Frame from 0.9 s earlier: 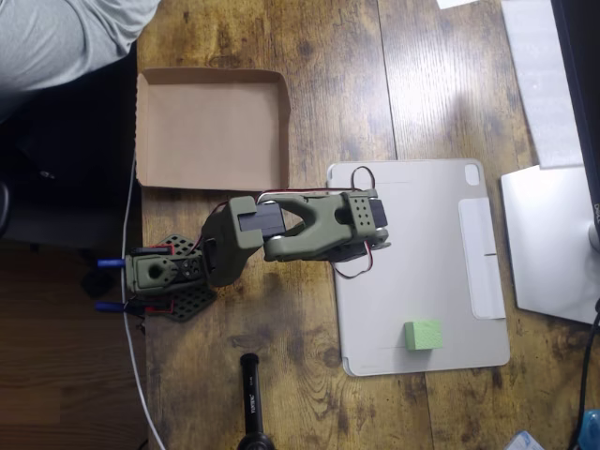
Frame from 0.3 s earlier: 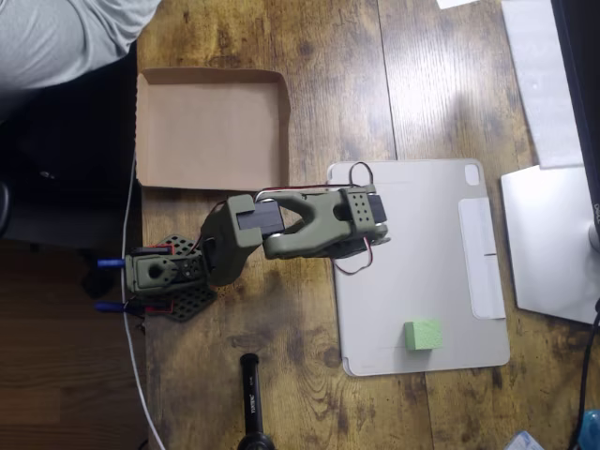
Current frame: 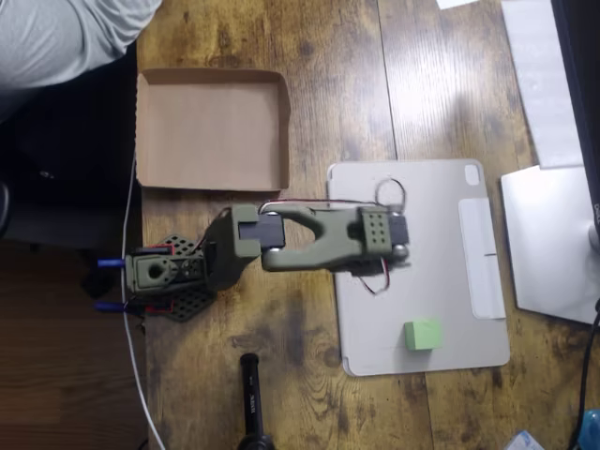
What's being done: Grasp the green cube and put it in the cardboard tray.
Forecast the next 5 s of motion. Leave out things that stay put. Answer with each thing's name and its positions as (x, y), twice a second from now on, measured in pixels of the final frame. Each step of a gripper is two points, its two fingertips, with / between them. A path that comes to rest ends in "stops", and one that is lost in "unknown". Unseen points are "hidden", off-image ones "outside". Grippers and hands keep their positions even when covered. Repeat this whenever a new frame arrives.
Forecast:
gripper: (291, 266)/(296, 267) (345, 308)/(353, 310) (385, 323)/(403, 326) (386, 308)/(406, 308) (385, 331)/(413, 329) (391, 339)/(423, 336) (386, 340)/(407, 338) (387, 338)/(402, 337) (372, 265)/(386, 262) (304, 193)/(317, 184) (245, 160)/(255, 145)

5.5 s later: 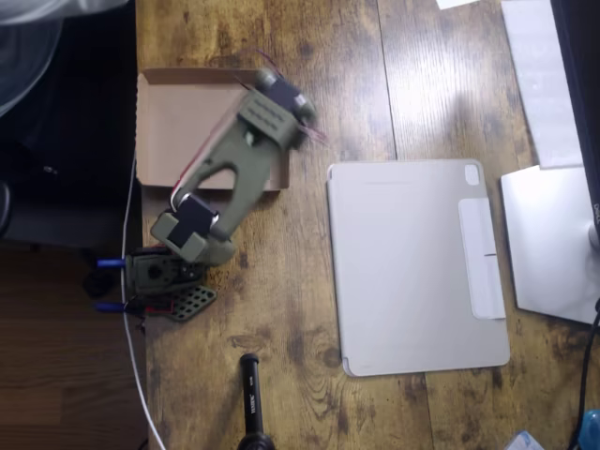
gripper: (257, 174)/(276, 153) (275, 250)/(289, 247) (261, 263)/(268, 264) (263, 264)/(270, 265) (262, 267)/(269, 268) (262, 268)/(269, 268) (262, 268)/(269, 268) (262, 268)/(269, 268) (263, 267)/(270, 267) (263, 268)/(270, 268) (262, 267)/(262, 267)

